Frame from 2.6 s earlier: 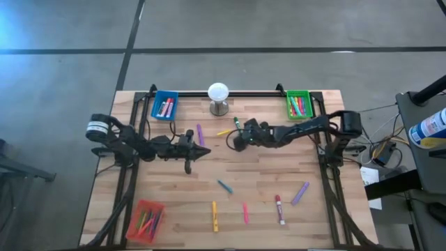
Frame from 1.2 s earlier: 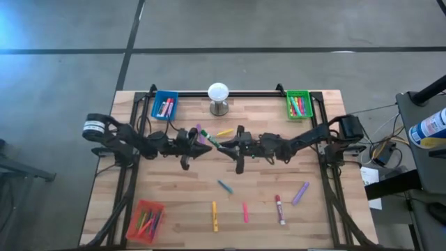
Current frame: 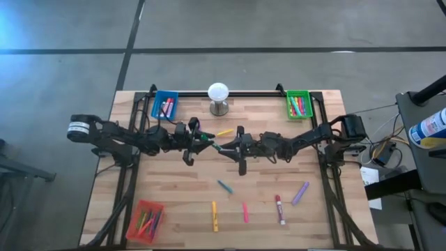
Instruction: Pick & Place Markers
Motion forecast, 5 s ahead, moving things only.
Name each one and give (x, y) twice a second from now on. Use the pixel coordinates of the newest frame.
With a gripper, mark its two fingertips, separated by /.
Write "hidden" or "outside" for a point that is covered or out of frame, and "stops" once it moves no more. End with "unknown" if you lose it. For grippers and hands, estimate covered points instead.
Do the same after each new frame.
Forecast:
green dry-erase marker: (211, 143) hidden (163, 105) (164, 107) (168, 109) stops
robot's left gripper: (215, 135)/(214, 140) (211, 122)/(211, 124) (175, 91)/(176, 92) (168, 101)/(170, 102) (165, 97)/(170, 100) (195, 112)/(196, 113) (195, 128)/(195, 128) (195, 128)/(195, 128) (195, 129)/(195, 129) stops
robot's right gripper: (219, 152)/(219, 148) (219, 154)/(219, 148) (221, 158)/(221, 153) (222, 160)/(222, 157) (222, 160)/(222, 158) (222, 154)/(222, 152) (228, 155)/(231, 149) (233, 179)/(237, 170) (228, 189)/(232, 180) (229, 190)/(231, 186) (229, 183)/(229, 182)

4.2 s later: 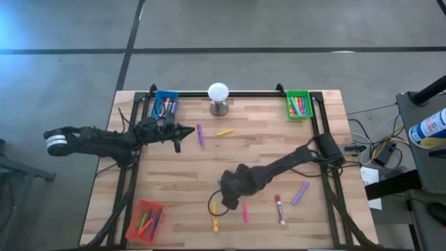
thin teal marker: hidden hidden hidden (216, 149) (213, 147) (212, 146) (211, 149) hidden (153, 225) hidden hidden
robot's left gripper: (195, 129)/(195, 129) (195, 129)/(195, 129) (196, 132)/(197, 135) (204, 138)/(204, 142) (216, 141)/(215, 145) (218, 141)/(218, 145) (220, 142)/(220, 143) (202, 175)/(202, 176) (169, 213)/(170, 213) (152, 212)/(154, 213) (148, 212)/(151, 214)
robot's right gripper: (227, 192)/(231, 184) (231, 190)/(231, 189) (224, 175)/(224, 174) (218, 152)/(218, 151) (216, 150)/(216, 148) (216, 150)/(216, 149) (220, 151)/(220, 145) (235, 155)/(235, 152) (242, 156)/(242, 155) stops

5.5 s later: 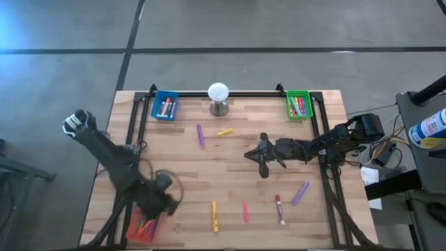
purple highlighter: (300, 193) (300, 193) (300, 193) hidden hidden hidden (290, 175) (295, 137) (299, 107) stops
robot's left gripper: (169, 202)/(172, 204) (219, 161)/(219, 162) (220, 144)/(220, 144) (222, 146)/(222, 146) stops
robot's right gripper: (244, 156)/(244, 155) (247, 152)/(247, 152) (277, 165)/(277, 165) (301, 197)/(303, 197) (299, 197)/(306, 197) (294, 193)/(298, 192) (284, 187)/(286, 187) (287, 127)/(289, 126) (297, 105)/(299, 105) stops

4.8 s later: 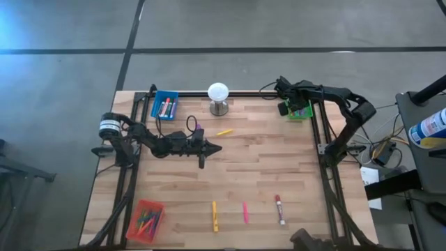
yellow-orange highlighter: (215, 216) (215, 216) (215, 216) (215, 216) (215, 216) (215, 216) (215, 216) (227, 200) (240, 184) (243, 166) (240, 148)
robot's left gripper: (222, 148)/(222, 148) (221, 150)/(221, 150) (225, 158)/(225, 158) (220, 175)/(220, 175) (213, 205)/(219, 207) (208, 207)/(215, 208) (210, 206)/(216, 207) (209, 203)/(211, 203) (244, 176)/(245, 178) (246, 152)/(246, 154) (244, 142)/(243, 144)
robot's right gripper: (297, 107)/(301, 106) (290, 114)/(293, 113) (269, 130)/(269, 129) (269, 138)/(269, 138) (268, 144)/(268, 143) (268, 146)/(268, 145) (268, 146)/(268, 145) (268, 148)/(268, 148) (268, 155)/(268, 155) (254, 157)/(254, 153) (238, 148)/(240, 142)

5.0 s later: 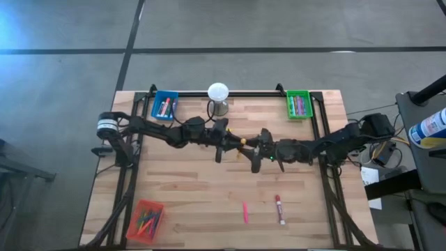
yellow-orange highlighter: (240, 148) (240, 146) (269, 124) (296, 105) stops
robot's left gripper: (244, 142)/(243, 144) (242, 138)/(242, 141) (221, 136)/(221, 141) (209, 138)/(209, 143) stops
robot's right gripper: (238, 148)/(240, 142) (235, 145)/(236, 144) (259, 121)/(261, 120) (291, 98)/(294, 97) (293, 99)/(295, 98) (293, 97)/(298, 95) (286, 106)/(286, 105) (295, 84)/(295, 84) (295, 85)/(295, 85) stops

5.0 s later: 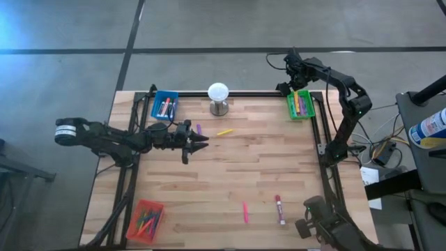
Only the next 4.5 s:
thin yellow marker: (224, 132) (224, 132) (224, 132) (224, 132) (223, 131) (222, 130) (223, 130) (227, 140) (217, 161) (216, 162)
robot's right gripper: (296, 88)/(296, 88) (298, 89)/(298, 89) (284, 96)/(284, 96) (255, 119)/(255, 119) (235, 127)/(236, 122) (229, 131)/(229, 126) (229, 135)/(229, 133) (234, 142)/(234, 141) (228, 146)/(228, 145) (230, 157)/(231, 155)

